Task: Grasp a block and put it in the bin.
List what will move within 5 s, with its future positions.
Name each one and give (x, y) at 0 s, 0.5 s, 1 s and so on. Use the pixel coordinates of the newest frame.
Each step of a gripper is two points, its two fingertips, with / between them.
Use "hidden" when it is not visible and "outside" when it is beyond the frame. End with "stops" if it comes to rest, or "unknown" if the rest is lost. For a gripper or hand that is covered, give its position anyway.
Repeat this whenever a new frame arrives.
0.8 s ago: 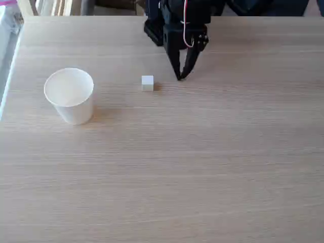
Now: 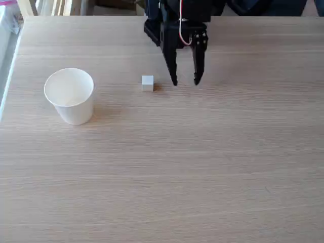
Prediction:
gripper: (177, 87)/(197, 86) (154, 93)/(176, 96) (131, 89)/(152, 95) (129, 89)/(150, 93) (134, 89)/(155, 92) (134, 83)/(155, 87) (140, 79)/(161, 81) (140, 77)/(160, 80) (141, 78)/(160, 81) (139, 80)/(156, 82) (137, 79)/(145, 80)

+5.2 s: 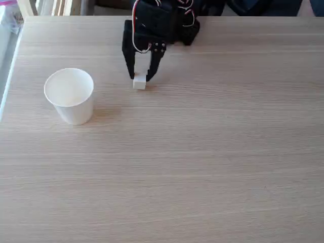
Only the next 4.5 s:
small white cube: (140, 81) (109, 83) (69, 75) (74, 98) stops
gripper: (135, 80)/(143, 81) (103, 80)/(112, 84) (64, 72)/(74, 77) (63, 77)/(84, 88) (96, 76)/(97, 76) (176, 87)/(176, 87) (176, 82)/(176, 82) (177, 79)/(177, 79) stops

